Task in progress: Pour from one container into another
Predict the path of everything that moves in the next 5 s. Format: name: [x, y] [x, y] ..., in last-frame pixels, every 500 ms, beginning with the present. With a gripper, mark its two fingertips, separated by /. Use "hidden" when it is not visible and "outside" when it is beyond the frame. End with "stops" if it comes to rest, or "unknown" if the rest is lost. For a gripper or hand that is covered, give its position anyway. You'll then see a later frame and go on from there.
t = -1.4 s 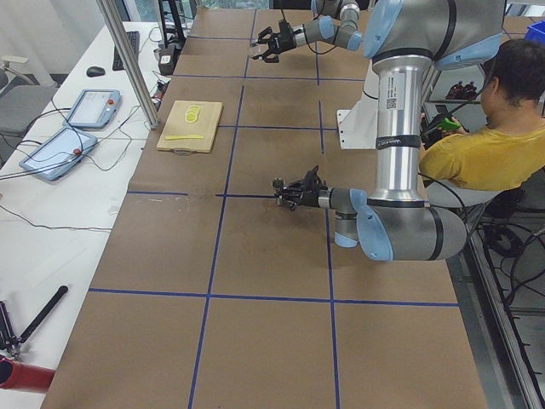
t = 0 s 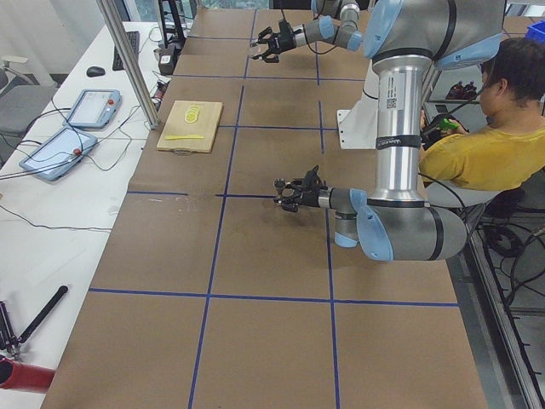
robot's left gripper: [274, 197]/[279, 189] [273, 197]/[281, 179] [271, 183]/[280, 166] [260, 169]/[272, 153] [234, 172]/[250, 160] [202, 194]/[224, 185] [163, 214]/[189, 203] [134, 255]/[160, 239] [180, 302]/[195, 274] [224, 303]/[229, 271] [226, 299]/[231, 267]

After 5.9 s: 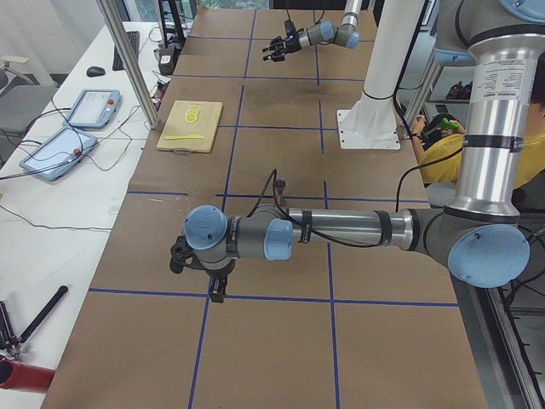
small clear glass cup: [267, 53] [274, 60] [278, 65] [279, 68] stops
robot's right gripper: [265, 61]/[265, 54] [272, 67]/[272, 61] [274, 72]/[274, 67] [275, 75]/[274, 70] [276, 75]/[276, 69] [277, 75]/[276, 69] [277, 76]/[277, 69] [279, 77]/[278, 67] [278, 76]/[278, 66] [277, 68]/[276, 57] [269, 60]/[268, 49]

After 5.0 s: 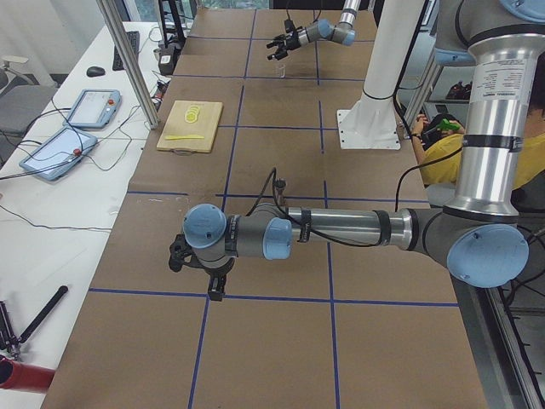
robot's left gripper: [221, 293]/[227, 262] [221, 293]/[227, 261] [221, 293]/[228, 262] [222, 293]/[228, 262] [221, 292]/[228, 261] [218, 291]/[225, 260] [210, 288]/[219, 258] [207, 279]/[217, 250] stops
robot's right gripper: [269, 60]/[268, 49] [258, 53]/[257, 42] [256, 31]/[254, 21] [263, 4]/outside [275, 4]/outside [286, 9]/[286, 2] stops

